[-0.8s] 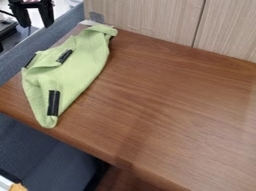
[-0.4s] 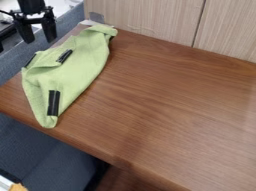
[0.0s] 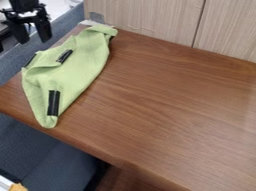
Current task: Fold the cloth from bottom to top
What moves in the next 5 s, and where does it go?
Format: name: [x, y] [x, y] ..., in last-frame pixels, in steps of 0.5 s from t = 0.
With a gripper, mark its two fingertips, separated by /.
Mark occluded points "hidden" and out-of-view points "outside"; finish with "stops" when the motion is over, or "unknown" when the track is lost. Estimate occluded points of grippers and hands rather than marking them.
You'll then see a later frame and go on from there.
green cloth: [66, 72] [66, 72] [66, 72] [66, 72] [66, 71] [67, 70] [70, 65] [73, 60] [75, 57] [76, 54] [76, 54]
black robot gripper: [24, 42]/[46, 41] [21, 70]/[43, 73] [22, 105]/[41, 115] [35, 115]/[55, 125] [41, 117]/[52, 123] [39, 110]/[46, 113] [42, 83]/[50, 86] [56, 61]/[64, 63] [70, 56]/[77, 57] [84, 50]/[91, 51] [83, 47]/[94, 48]

